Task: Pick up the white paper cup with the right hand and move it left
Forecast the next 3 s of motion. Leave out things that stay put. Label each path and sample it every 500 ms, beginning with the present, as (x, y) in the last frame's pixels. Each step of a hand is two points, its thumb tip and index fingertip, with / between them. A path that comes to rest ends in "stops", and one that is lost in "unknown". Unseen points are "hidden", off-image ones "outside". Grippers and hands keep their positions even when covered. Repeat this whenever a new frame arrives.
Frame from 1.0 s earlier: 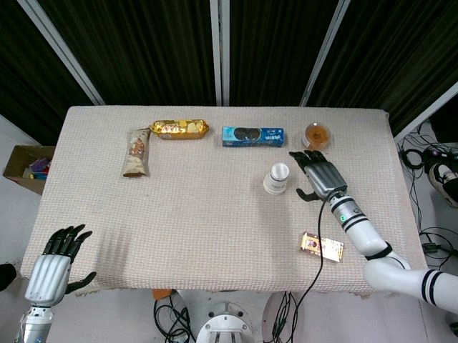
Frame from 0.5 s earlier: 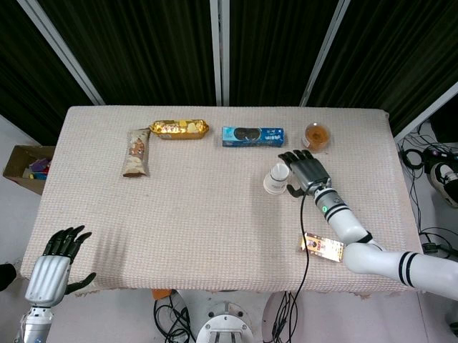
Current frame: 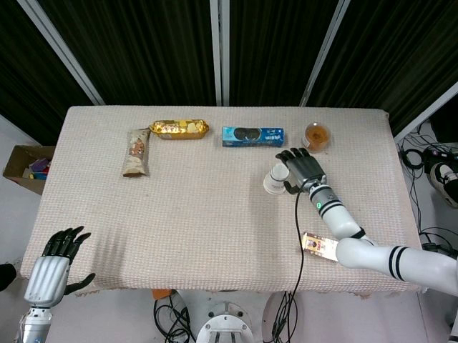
white paper cup: (276, 179) (276, 179) (277, 175) (271, 168) (253, 173) (255, 178) (258, 179)
left robot hand: (94, 274)/(90, 234) (93, 275)/(88, 235) (92, 275)/(87, 235) (92, 275)/(87, 235) (88, 278)/(82, 237) stops
right robot hand: (285, 182)/(276, 156) (283, 181)/(275, 160) (283, 178)/(275, 158) (280, 174)/(270, 152) (260, 177)/(250, 158) (261, 182)/(251, 165) (264, 183)/(255, 165)

